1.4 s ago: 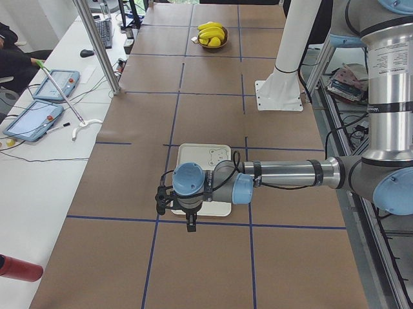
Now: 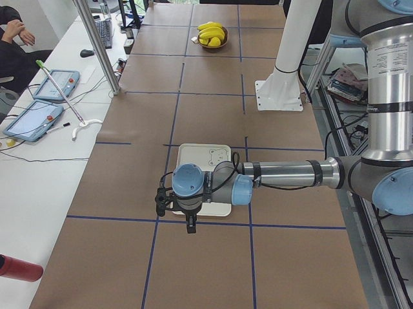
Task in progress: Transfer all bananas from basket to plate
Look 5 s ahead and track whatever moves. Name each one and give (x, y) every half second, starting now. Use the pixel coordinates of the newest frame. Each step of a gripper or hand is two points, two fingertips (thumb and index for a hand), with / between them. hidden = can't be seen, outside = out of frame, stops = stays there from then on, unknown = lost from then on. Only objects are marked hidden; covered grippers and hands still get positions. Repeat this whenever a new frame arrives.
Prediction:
hand on the left: (20, 23)/(25, 26) (29, 38)/(36, 44) (38, 38)/(45, 44) (46, 37)/(53, 42) (56, 31)/(63, 35) (71, 16)/(76, 18) (80, 11)/(85, 12) (86, 11)/(92, 13) (91, 11)/(98, 13) (89, 6)/(94, 8) (87, 3)/(92, 5)
hand on the right: (31, 36)/(33, 44) (37, 46)/(40, 53) (44, 43)/(48, 49) (52, 39)/(56, 44) (60, 35)/(64, 39) (69, 31)/(74, 34) (75, 27)/(80, 29) (80, 23)/(85, 24) (84, 19)/(90, 19) (84, 21)/(90, 21) (85, 23)/(90, 22)
robot's right gripper: outside outside (204, 0)/outside (209, 4)/outside (215, 14)/(212, 9) (216, 20)/(213, 15) (218, 24)/(214, 19) (218, 27)/(215, 22) stops

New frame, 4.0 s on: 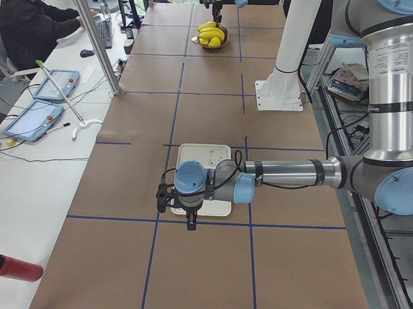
yellow banana: (209, 26) (209, 26) (209, 26) (208, 25) (208, 25) (207, 24) (206, 22) (201, 16) (196, 10) (191, 4) (200, 17)
hand on the left: (91, 12)/(98, 13) (89, 7)/(94, 8) (87, 3)/(92, 5) outside outside outside outside outside outside outside outside
robot's left gripper: (192, 223)/(192, 200) (191, 222)/(191, 199) (190, 222)/(191, 198) (190, 222)/(191, 198) (191, 222)/(191, 198) (190, 222)/(191, 198) (190, 222)/(191, 198) (189, 220)/(190, 196) (181, 188)/(182, 165) (174, 142)/(174, 120) (174, 114)/(173, 93)
robot's right gripper: (218, 27)/(215, 23) (218, 27)/(215, 23) (217, 26)/(215, 23) (216, 26)/(214, 23) (215, 26)/(213, 23) (216, 26)/(214, 23) (214, 23)/(213, 20) (212, 9)/(211, 7) outside (198, 1)/(198, 2) (202, 20)/(202, 22)

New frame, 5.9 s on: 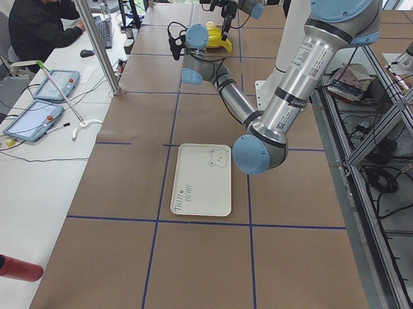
yellow banana: (219, 43) (219, 43) (220, 44) (221, 44) (221, 43) (216, 52) (206, 71) (201, 104) (198, 141) (196, 179) (195, 192)
robot's left gripper: (195, 59)/(189, 40) (209, 52)/(204, 34) (213, 52)/(209, 34) (214, 51)/(210, 35) (213, 47)/(211, 40) (213, 48)/(211, 40) (205, 68)/(202, 61) (205, 110)/(203, 103) (203, 153)/(201, 147) (192, 183)/(192, 176) (190, 194)/(190, 186)
robot's right gripper: (224, 40)/(222, 43) (226, 41)/(224, 44) (226, 41)/(224, 44) (226, 41)/(224, 44) (226, 41)/(224, 44) (227, 37)/(223, 43) (224, 36)/(220, 41) (214, 37)/(212, 40) (209, 37)/(208, 33) (210, 33)/(209, 28) (210, 33)/(209, 28)

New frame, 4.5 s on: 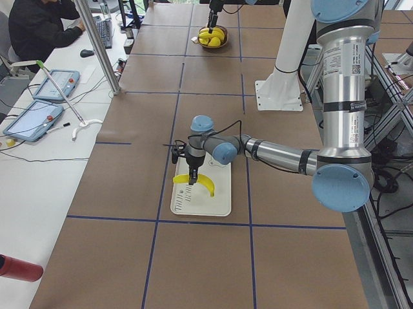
yellow banana: (196, 181) (195, 192) (195, 195) stops
robot's left gripper: (192, 184)/(191, 177) (190, 194)/(190, 186) (190, 186)/(190, 171) (190, 141)/(189, 126) (198, 113)/(195, 99) (202, 107)/(198, 93) stops
robot's right gripper: (210, 33)/(209, 28) (210, 33)/(209, 28) (209, 30)/(208, 25) (209, 24)/(208, 18) (212, 23)/(210, 16) (213, 27)/(210, 20) (213, 30)/(211, 24) (214, 33)/(212, 28) (215, 35)/(214, 30) stops

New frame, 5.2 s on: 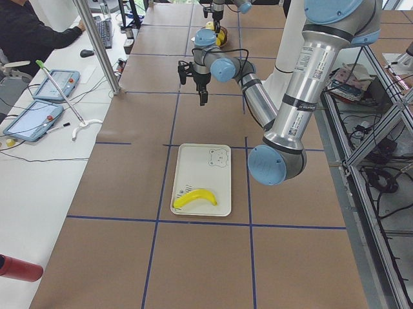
yellow banana: (212, 34) (213, 31) (210, 31) (204, 32) (204, 37) (214, 47) (224, 56) (225, 57) (227, 57) (227, 60) (221, 70)
robot's left gripper: (202, 105)/(199, 92) (202, 105)/(199, 92) (203, 104)/(199, 90) (205, 88)/(202, 73) (203, 72)/(199, 55) (207, 67)/(203, 50) (216, 65)/(212, 48) (221, 64)/(218, 48) (222, 64)/(219, 48) (222, 61)/(221, 55) (222, 61)/(221, 55)
robot's right gripper: (217, 37)/(216, 33) (218, 35)/(217, 32) (216, 23)/(215, 22) (209, 24)/(209, 24) (212, 41)/(212, 41) (225, 54)/(224, 54) (230, 56)/(228, 56) (232, 58)/(231, 58) stops

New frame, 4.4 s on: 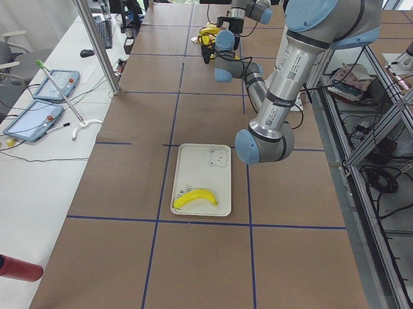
yellow banana: (228, 58) (223, 68) (217, 78) (212, 92) (210, 122) (207, 153) (204, 166) (201, 176) (200, 181) stops
hand on the right: outside outside outside (58, 12)/(55, 17) (61, 21)/(58, 26) (64, 29)/(62, 35) (58, 38)/(59, 43) (57, 41)/(60, 45) (74, 26)/(79, 28) (83, 19)/(89, 20) (84, 20)/(89, 21)
robot's left gripper: (222, 63)/(220, 53) (222, 61)/(221, 55) (218, 67)/(216, 61) (205, 98)/(204, 93) (203, 140)/(202, 135) (200, 159)/(198, 154) (197, 172)/(194, 167) (194, 179)/(193, 174) (195, 177)/(191, 166) (196, 153)/(193, 139) (199, 119)/(194, 105)
robot's right gripper: (233, 58)/(231, 58) (234, 57)/(231, 58) (234, 52)/(230, 54) (226, 49)/(224, 50) (220, 48)/(219, 48) (218, 47)/(217, 46) (217, 47)/(216, 46) (217, 47)/(216, 46) (215, 45)/(215, 44) (212, 36)/(212, 34) (215, 31)/(216, 27)

